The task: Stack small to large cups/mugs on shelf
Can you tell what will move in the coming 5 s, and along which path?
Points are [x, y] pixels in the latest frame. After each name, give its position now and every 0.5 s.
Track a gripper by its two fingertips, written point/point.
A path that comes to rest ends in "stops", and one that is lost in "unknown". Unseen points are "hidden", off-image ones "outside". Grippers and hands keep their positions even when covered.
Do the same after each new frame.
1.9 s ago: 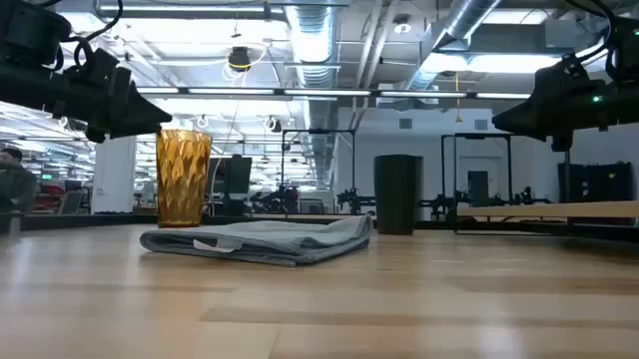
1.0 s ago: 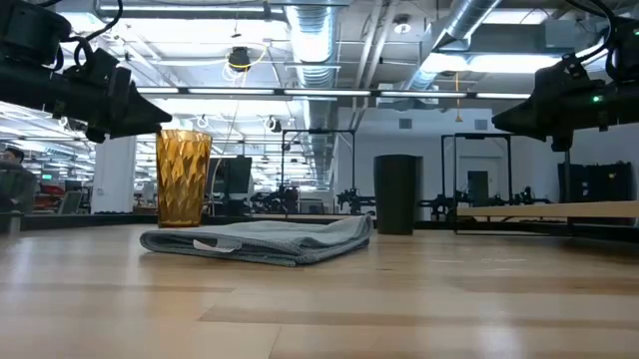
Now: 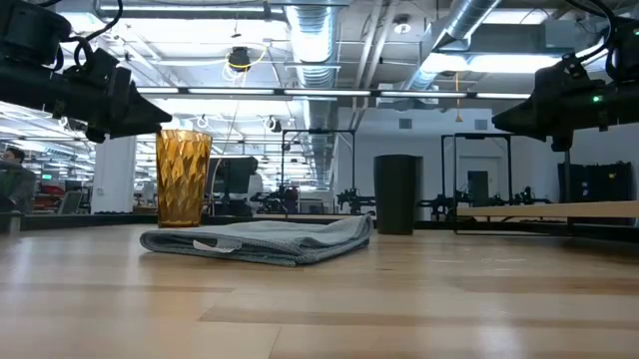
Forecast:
robot's left gripper: [161, 131]/[170, 123] [161, 131]/[170, 123] [161, 131]/[170, 123] [161, 131]/[170, 123] [161, 131]/[170, 123] [161, 131]/[171, 122] [162, 108]/[172, 99] [156, 74]/[168, 66] [175, 77]/[188, 73] [185, 80]/[197, 76] [184, 120]/[194, 113]
robot's right gripper: [492, 121]/[496, 126] [492, 121]/[496, 126] [492, 121]/[496, 126] [492, 121]/[496, 126] [492, 121]/[496, 126] [492, 121]/[496, 126] [492, 121]/[496, 126] [492, 121]/[496, 125] [494, 103]/[497, 108] [529, 51]/[534, 55] [574, 74]/[582, 75]

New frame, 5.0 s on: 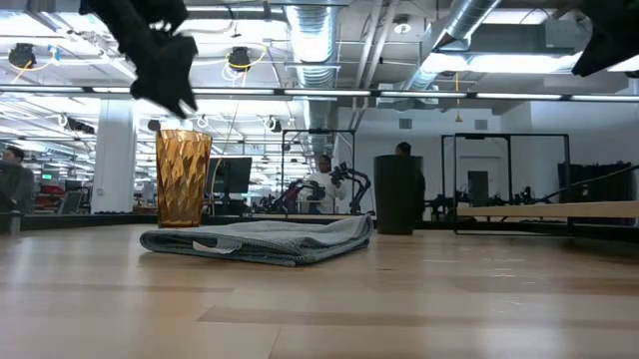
amber faceted tumbler: [182, 177] [182, 177] [179, 177] [186, 167] [244, 108] [301, 41] [360, 22] [423, 52] [457, 109] [429, 151] [417, 163]
robot's left gripper: [184, 120]/[194, 113] [175, 138]/[181, 137] [168, 161]/[174, 161] [178, 165]/[178, 165] [238, 82]/[238, 82] [292, 15]/[292, 15] [350, 27]/[350, 27] [413, 51]/[413, 51] [441, 109]/[441, 109] [408, 148]/[408, 148] [406, 153]/[406, 153]

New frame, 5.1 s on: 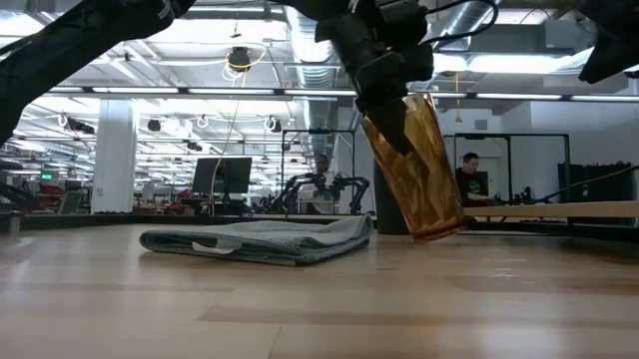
amber faceted tumbler: [415, 165] [416, 165] [418, 166] [426, 167] [437, 167] [443, 168] stops
robot's left gripper: [408, 152]/[408, 152] [409, 154]/[409, 153] [409, 154]/[409, 153] [411, 155]/[411, 151] [416, 152]/[417, 148] [433, 124]/[433, 117] [438, 91]/[441, 86] [363, 6]/outside outside [240, 18]/[245, 9] [225, 53]/[231, 45]
robot's right gripper: [581, 80]/[591, 82] [581, 80]/[591, 82] [581, 80]/[591, 82] [581, 80]/[591, 82] [581, 80]/[591, 82] [581, 80]/[590, 82] [581, 80]/[590, 82] [559, 64]/[567, 69] [516, 43]/[519, 53] outside/[482, 5] [471, 10]/[467, 22]

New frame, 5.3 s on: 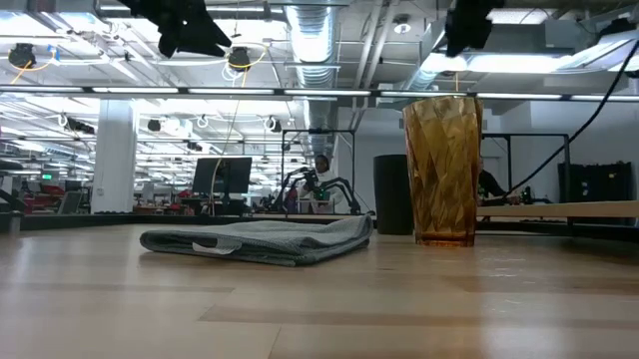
robot's left gripper: [224, 54]/[230, 46] [221, 60]/[226, 53] [225, 67]/[230, 61] [236, 83]/[242, 78] [237, 80]/[243, 75] [237, 80]/[243, 75] [237, 81]/[243, 75] [235, 83]/[240, 78] stops
robot's right gripper: [451, 51]/[449, 60] [427, 70]/[428, 79] [416, 43]/[421, 64] [423, 69]/[429, 86] [419, 69]/[429, 89] [419, 69]/[429, 89] [419, 69]/[430, 89] [445, 109]/[454, 122] [444, 133]/[455, 142] stops

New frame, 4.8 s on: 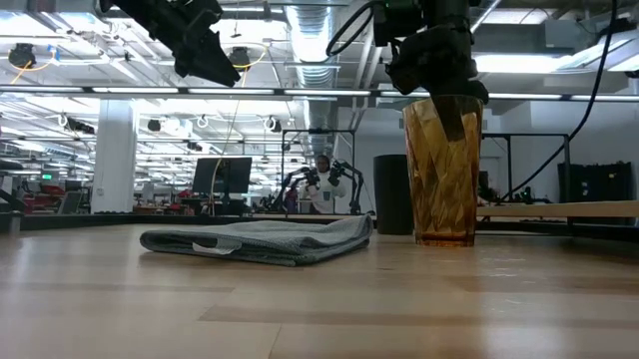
amber faceted tumbler: [443, 168] [442, 168] [441, 168] [442, 152] [455, 114] [465, 84] [518, 120] [540, 135] [546, 146] stops
robot's right gripper: [447, 133]/[455, 140] [445, 135]/[450, 140] [445, 136]/[448, 139] [463, 134]/[463, 134] [464, 88]/[465, 88] [487, 61]/[488, 62] [536, 93]/[536, 93] [561, 106]/[562, 106] [562, 121]/[562, 121] [562, 124]/[562, 124] [558, 126]/[562, 125]

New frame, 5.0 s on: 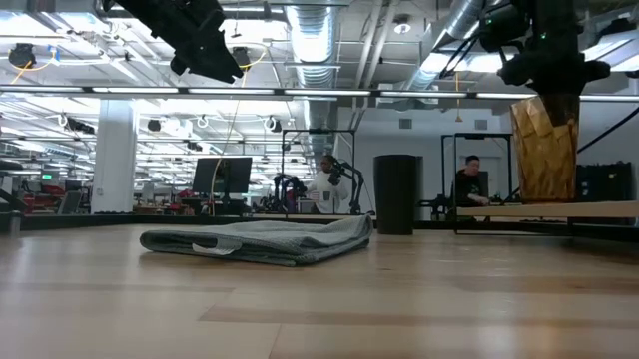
robot's right gripper: [558, 126]/[562, 125] [556, 126]/[561, 126] [555, 125]/[561, 125] [552, 125]/[558, 125] [548, 125]/[557, 126] [530, 112]/[550, 114] [464, 51]/[482, 61] [421, 60]/[436, 73] [393, 82]/[406, 92] [400, 131]/[414, 137] [404, 155]/[419, 158]

